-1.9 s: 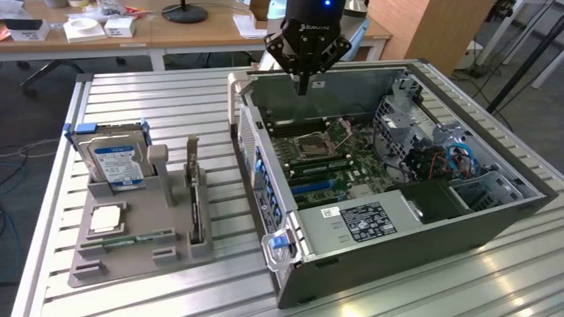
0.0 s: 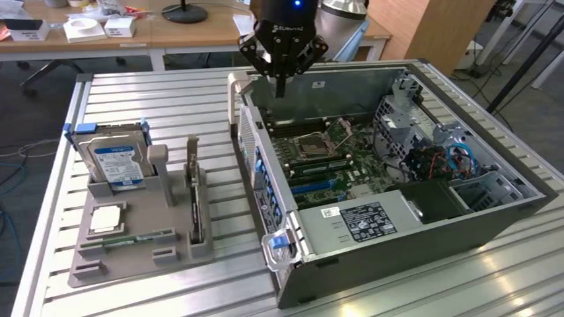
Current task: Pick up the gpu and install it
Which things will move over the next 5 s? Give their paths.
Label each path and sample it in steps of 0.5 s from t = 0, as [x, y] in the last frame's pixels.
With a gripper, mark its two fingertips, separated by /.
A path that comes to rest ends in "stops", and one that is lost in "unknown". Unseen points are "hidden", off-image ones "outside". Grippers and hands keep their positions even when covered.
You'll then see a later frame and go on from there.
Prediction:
gripper: [291, 95]/[291, 95] [283, 96]/[283, 96] [275, 97]/[275, 97] [266, 98]/[266, 98] [257, 99]/[257, 99] [246, 101]/[246, 101] [236, 102]/[236, 102] [226, 103]/[226, 103] [216, 104]/[216, 104] [206, 105]/[205, 105] [198, 106]/[198, 106]

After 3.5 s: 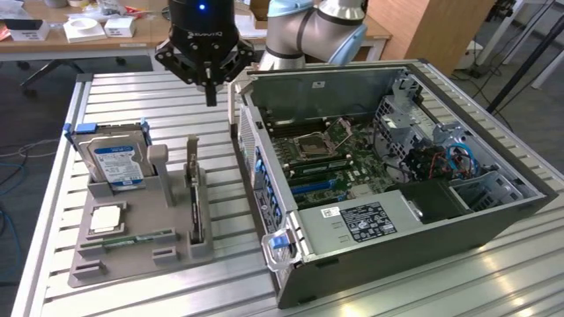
gripper: [226, 103]/[226, 103] [216, 104]/[216, 104] [206, 105]/[205, 105] [198, 106]/[198, 106] [198, 106]/[198, 106] [198, 107]/[198, 107] [198, 111]/[198, 111] [198, 115]/[197, 115] [197, 120]/[197, 120] [197, 125]/[197, 125] [197, 128]/[197, 128]

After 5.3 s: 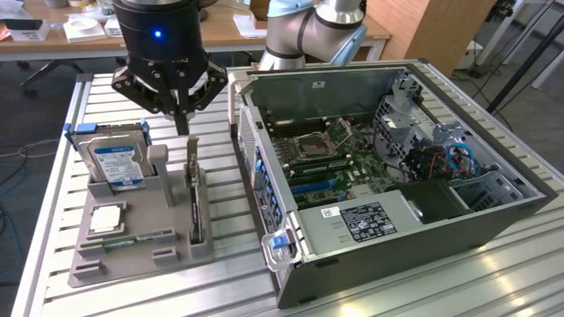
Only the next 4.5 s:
gripper: [197, 130]/[197, 130] [196, 133]/[196, 133] [196, 134]/[196, 134] [196, 134]/[196, 134] [196, 134]/[196, 134] [201, 134]/[191, 135] [220, 131]/[171, 135] stops

